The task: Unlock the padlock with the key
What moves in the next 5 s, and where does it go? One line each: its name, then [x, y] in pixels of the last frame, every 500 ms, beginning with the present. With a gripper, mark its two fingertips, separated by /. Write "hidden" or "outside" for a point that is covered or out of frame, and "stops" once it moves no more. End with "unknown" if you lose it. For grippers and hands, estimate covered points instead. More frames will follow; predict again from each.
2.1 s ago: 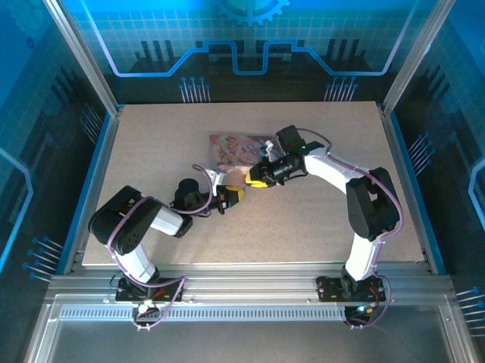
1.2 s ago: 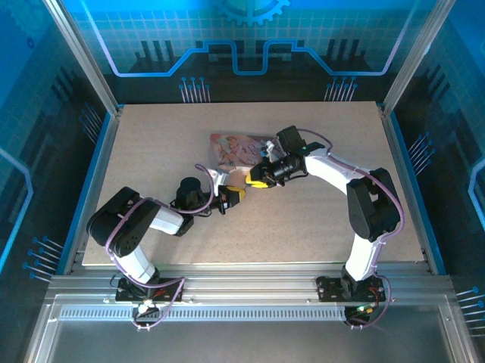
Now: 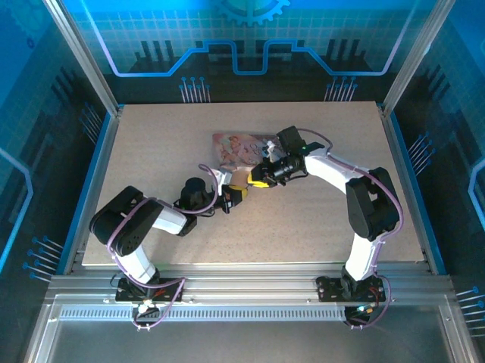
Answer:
small padlock: [250, 184] [249, 184] [248, 185] [246, 187] [245, 188] [244, 190] [244, 191] [244, 191] stops
robot's right gripper: [250, 183]/[252, 184] [249, 183]/[251, 184] [249, 184]/[252, 185] [245, 186]/[249, 187] [244, 187]/[247, 188] [242, 189]/[245, 190] [243, 190]/[245, 191] [242, 190]/[245, 191] [241, 190]/[246, 192] [248, 194]/[259, 199] [244, 196]/[256, 201]

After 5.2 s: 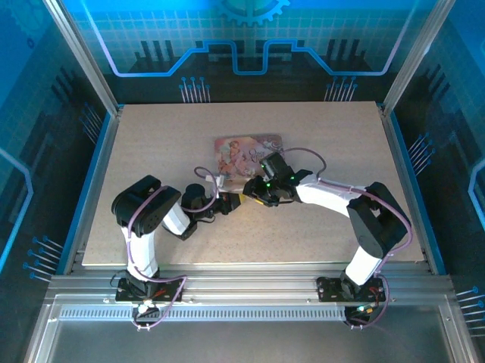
robot's right gripper: [246, 194]/[255, 199] [243, 191]/[253, 197] [246, 192]/[248, 193] [245, 190]/[247, 192] [245, 190]/[247, 191] [245, 190]/[247, 191] [245, 190]/[247, 191] [244, 189]/[246, 190] [244, 187]/[246, 188] stops

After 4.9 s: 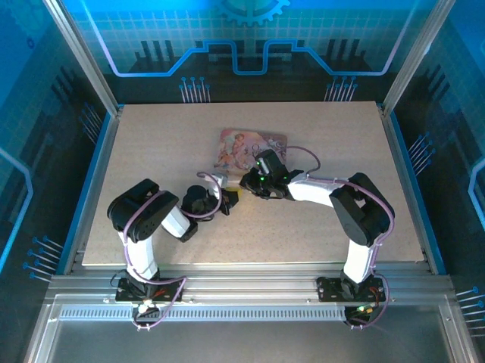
pink printed box: [251, 160] [250, 160] [248, 159] [247, 159] [247, 159] [248, 159] [249, 159] [250, 161] [247, 168] stops
small padlock: [243, 188] [243, 189] [242, 189] [240, 188] [240, 188] [242, 189] [243, 190] [245, 192] [245, 198] stops
small key: [240, 191] [240, 193] [239, 191] [237, 190] [237, 191] [239, 193] [241, 195] [242, 197] [242, 203] stops
robot's left gripper: [240, 191]/[240, 191] [240, 194]/[240, 194] [236, 191]/[243, 194] [232, 189]/[236, 189] [235, 192]/[237, 192] [237, 190]/[237, 190] [241, 192]/[241, 192] [243, 195]/[243, 195] [241, 204]/[241, 204] stops
robot's right gripper: [242, 185]/[244, 187] [241, 186]/[243, 188] [240, 186]/[242, 188] [239, 186]/[241, 187] [239, 185]/[241, 187] [239, 185]/[241, 187] [242, 187]/[244, 188] [244, 189]/[246, 191] [240, 190]/[251, 197] [242, 196]/[254, 202] [238, 192]/[248, 197]

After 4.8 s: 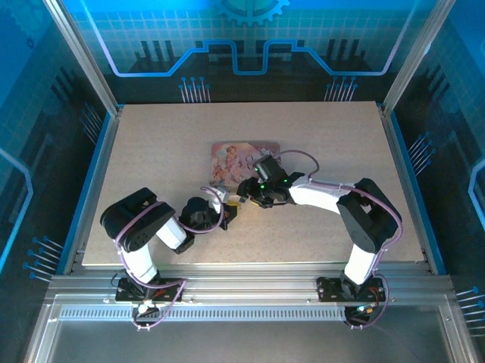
robot's left gripper: [238, 205]/[238, 205] [238, 204]/[238, 204] [238, 203]/[238, 203] [237, 201]/[237, 201] [237, 200]/[237, 200] [231, 196]/[237, 198] [235, 201]/[238, 202] [237, 200]/[237, 200] [239, 197]/[239, 197] [236, 194]/[243, 198] [229, 199]/[233, 200]
robot's right gripper: [240, 194]/[251, 200] [237, 191]/[246, 196] [235, 190]/[245, 195] [236, 191]/[246, 197] [240, 195]/[243, 196] [240, 194]/[243, 196] [240, 194]/[242, 196] [240, 194]/[242, 195] stops

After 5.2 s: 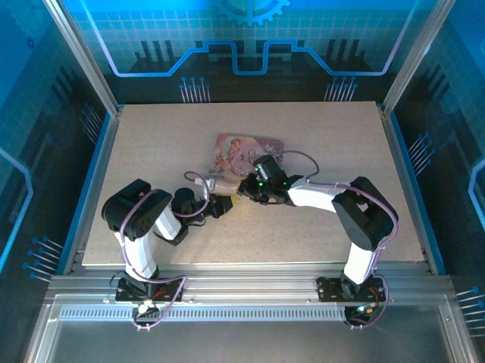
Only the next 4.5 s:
small padlock: [240, 194] [242, 194] [243, 194] [245, 194] [245, 196] [246, 198] [247, 199] [247, 200] stops
small key: [236, 197] [239, 196] [241, 197] [242, 197] [242, 199] [243, 201] [244, 203] [245, 203] stops
robot's left gripper: [231, 197]/[235, 198] [236, 194]/[239, 195] [239, 196]/[239, 196] [241, 197]/[241, 197] [243, 200]/[243, 200] [242, 200]/[242, 200] [243, 204]/[243, 204] [244, 204]/[244, 204] [246, 204]/[246, 204] [248, 204]/[248, 204]
robot's right gripper: [240, 191]/[242, 192] [240, 191]/[242, 192] [241, 191]/[243, 192] [242, 191]/[244, 193] [244, 193]/[246, 194] [244, 194]/[246, 195] [242, 190]/[253, 198] [244, 196]/[256, 204] stops

